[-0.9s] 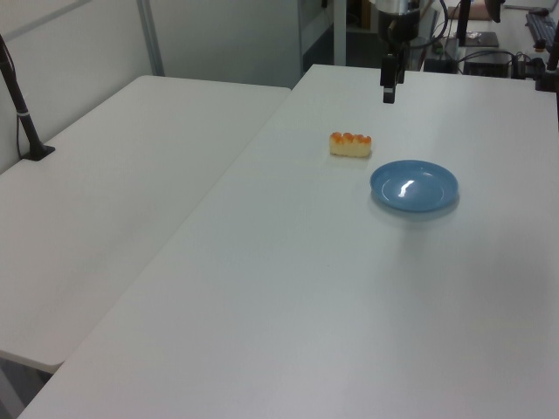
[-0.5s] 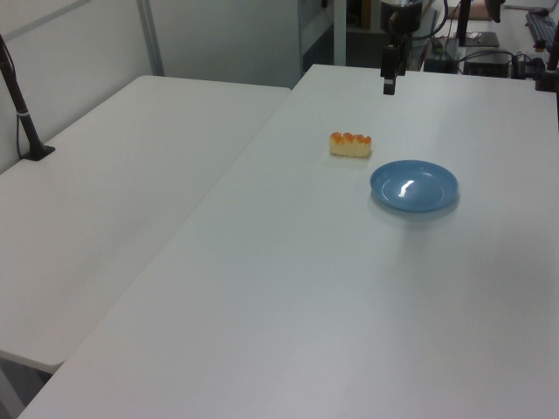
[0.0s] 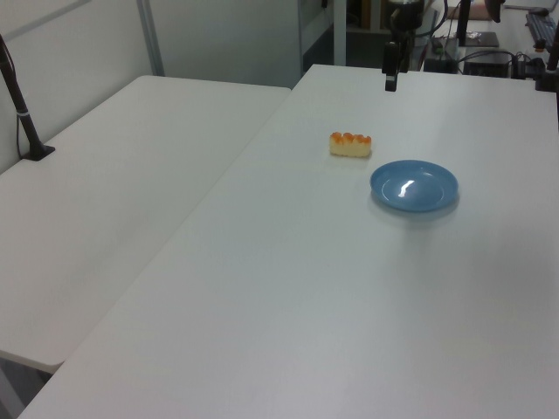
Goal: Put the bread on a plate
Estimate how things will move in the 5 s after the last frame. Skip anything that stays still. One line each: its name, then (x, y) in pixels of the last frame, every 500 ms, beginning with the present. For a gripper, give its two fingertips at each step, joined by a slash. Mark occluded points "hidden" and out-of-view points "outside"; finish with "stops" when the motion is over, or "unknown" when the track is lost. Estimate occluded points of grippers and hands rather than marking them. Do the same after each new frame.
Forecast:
yellow bread with orange top: (350, 145) (350, 145) (350, 145) (350, 145) (350, 145) (351, 144) (358, 141) (380, 135) (401, 162) (412, 183) (414, 188)
gripper: (403, 73)/(391, 91) (402, 78)/(392, 96) (392, 75)/(380, 93) (379, 94)/(369, 112) (367, 121)/(356, 139) (361, 136)/(348, 155) (349, 133)/(343, 142) (376, 136)/(374, 142) (402, 165)/(402, 171) (406, 167)/(406, 184) (392, 133)/(385, 153)

